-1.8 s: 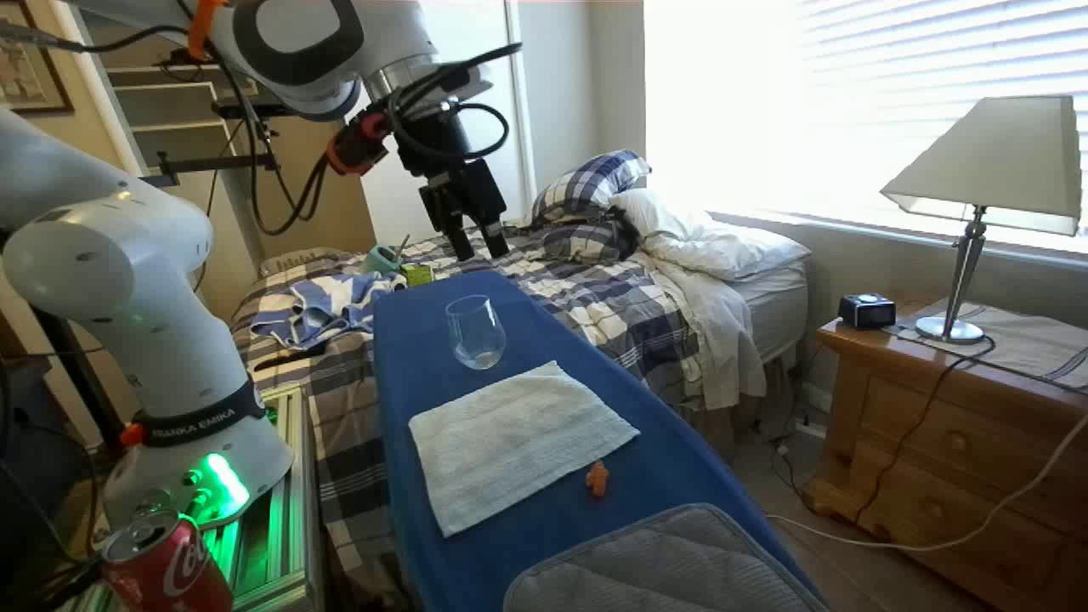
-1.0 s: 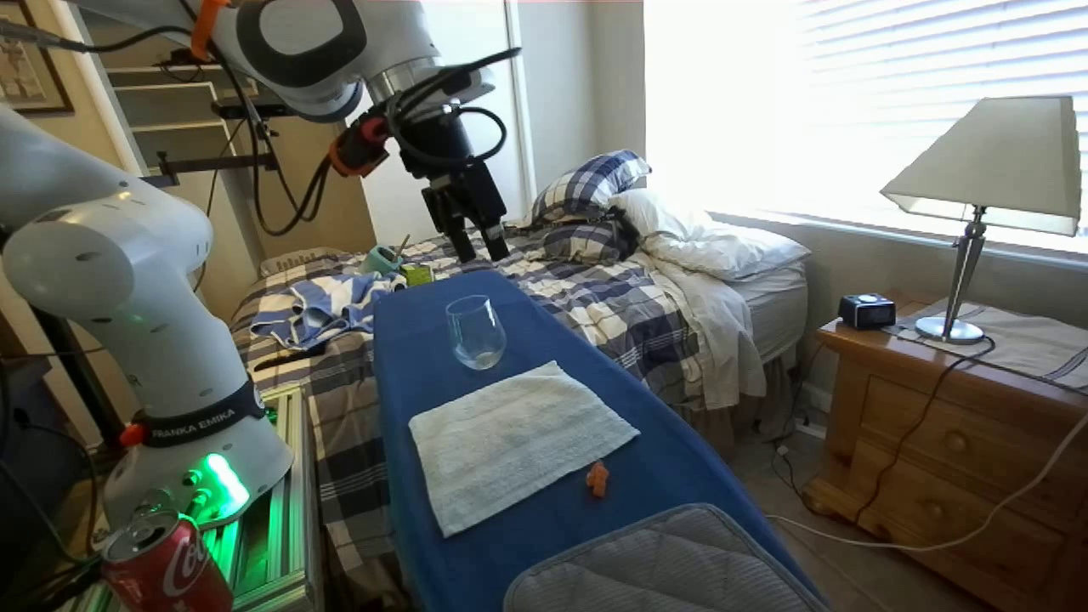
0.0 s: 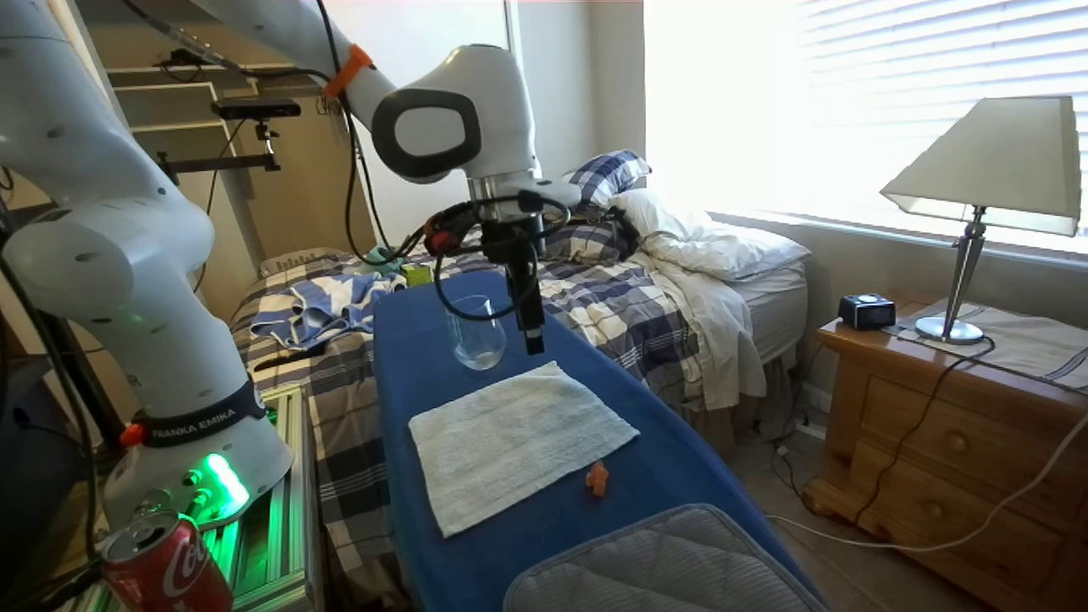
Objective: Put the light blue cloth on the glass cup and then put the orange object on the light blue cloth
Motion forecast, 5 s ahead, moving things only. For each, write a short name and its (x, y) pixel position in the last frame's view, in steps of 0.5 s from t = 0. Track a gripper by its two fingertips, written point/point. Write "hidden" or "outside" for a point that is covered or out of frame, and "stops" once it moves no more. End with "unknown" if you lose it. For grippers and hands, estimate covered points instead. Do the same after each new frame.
light blue cloth: (515, 442) (515, 442) (515, 442) (515, 442) (515, 442) (513, 439) (510, 433) (506, 427) (500, 403) (492, 371) (485, 345)
gripper: (535, 350)/(526, 329) (549, 379)/(540, 353) (560, 380)/(551, 353) (566, 375)/(560, 359) (556, 377)/(549, 356) (553, 374)/(549, 363) (551, 357)/(550, 356) (532, 331)/(531, 330) (517, 298)/(516, 297) (500, 265)/(498, 265) (472, 251)/(471, 251)

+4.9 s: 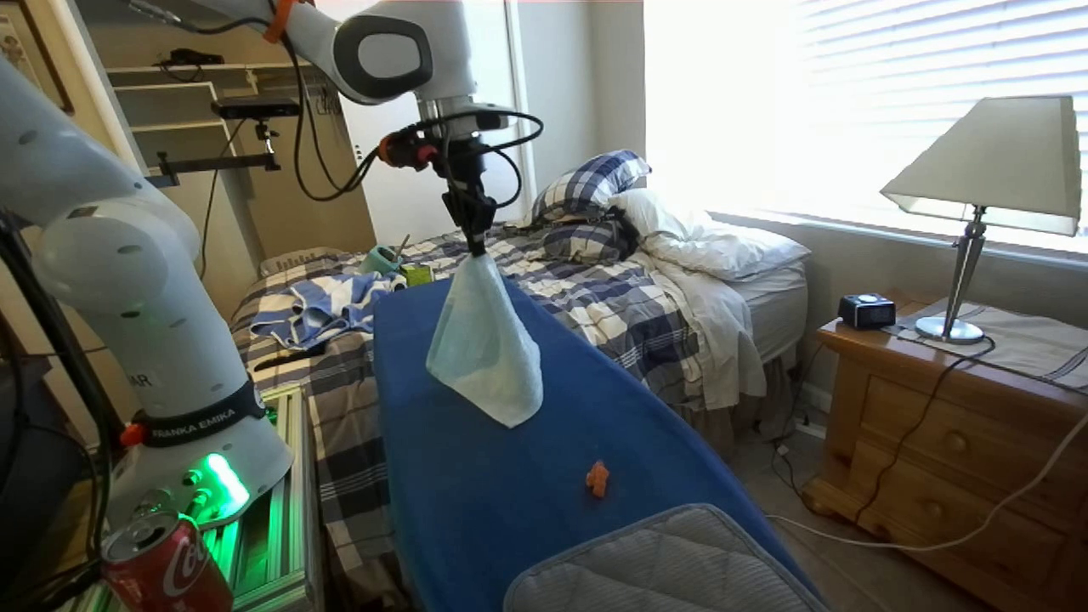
light blue cloth: (486, 347) (482, 338) (478, 330) (478, 325) (478, 334) stops
gripper: (479, 254)/(478, 253) (461, 244)/(460, 244) (451, 238)/(450, 238) (459, 232)/(457, 232) (462, 235)/(454, 231) (468, 236)/(445, 226) (466, 248)/(439, 235) (464, 274)/(444, 265) (468, 287)/(463, 285) (475, 293)/(474, 293) (471, 304)/(470, 304)

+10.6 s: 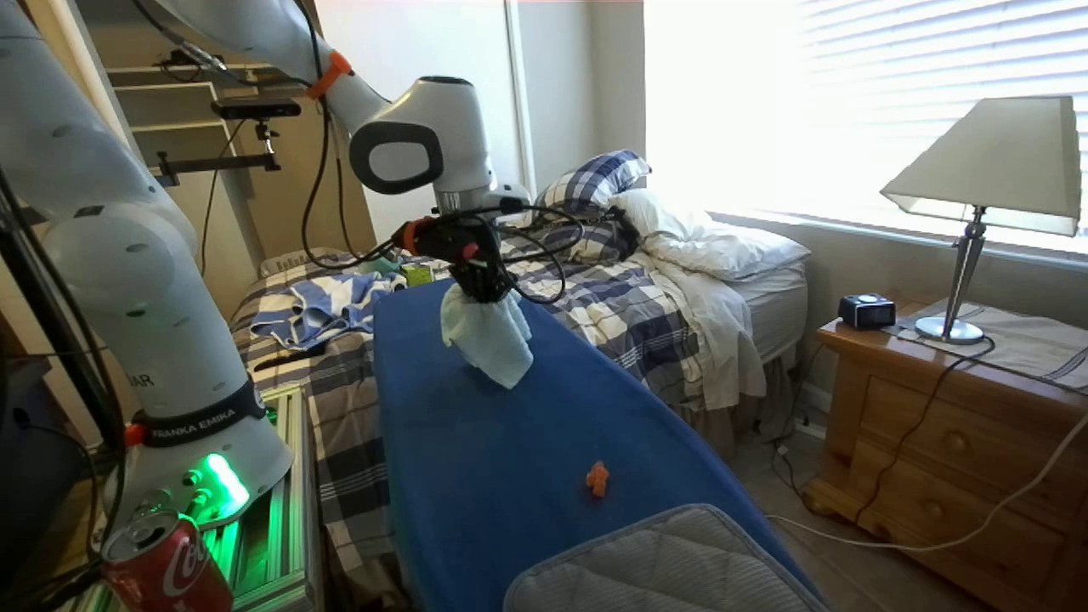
gripper: (491, 319)/(489, 318) (490, 318)/(488, 317) (485, 318)/(483, 318) (477, 311)/(475, 310) (476, 308)/(474, 307) (465, 316)/(464, 315) (469, 326)/(468, 325) (482, 323)/(481, 323) (489, 322)/(489, 322) (490, 315)/(490, 315) (485, 290)/(484, 289)

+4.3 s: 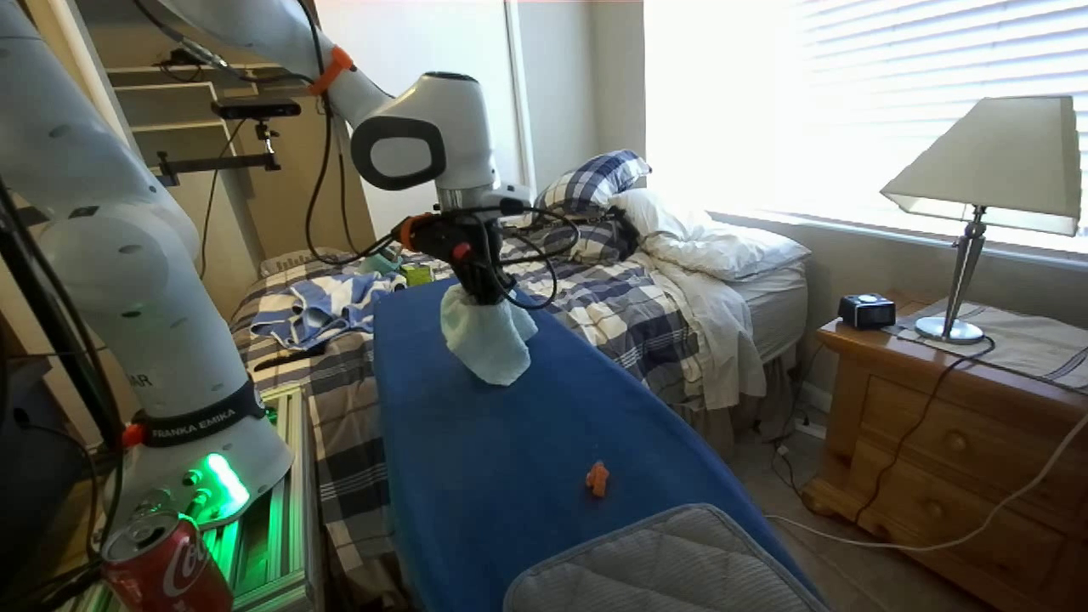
gripper: (490, 320)/(489, 320) (486, 299)/(486, 298) (484, 278)/(484, 277) (496, 277)/(496, 276) (538, 312)/(535, 310) (571, 387)/(546, 369) (590, 442)/(538, 410) (613, 467)/(557, 433) (608, 486)/(569, 459) (616, 485)/(572, 457) (611, 481)/(578, 460)

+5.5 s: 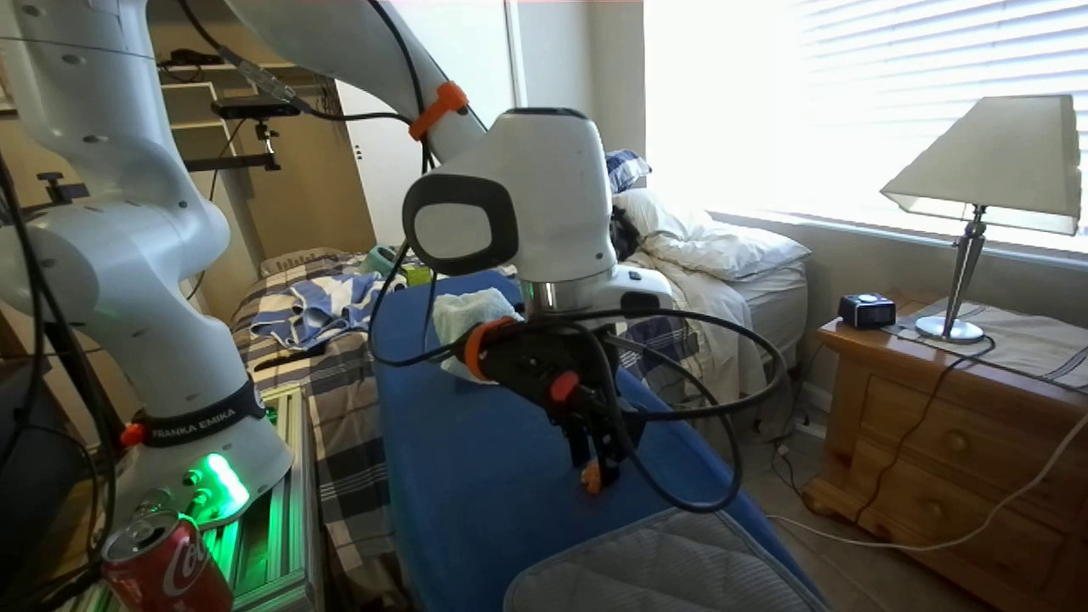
small orange object: (592, 478) (588, 472) (587, 469) (584, 452) (581, 422) (567, 393) (540, 409) stops
gripper: (608, 478)/(581, 462) (602, 472)/(586, 463) (600, 469)/(587, 460) (597, 452)/(584, 445) (594, 423)/(581, 417) (583, 380)/(569, 376) (572, 347)/(558, 345) (562, 364)/(527, 357) (542, 398)/(504, 386) (543, 408)/(508, 398) (553, 416)/(517, 406)

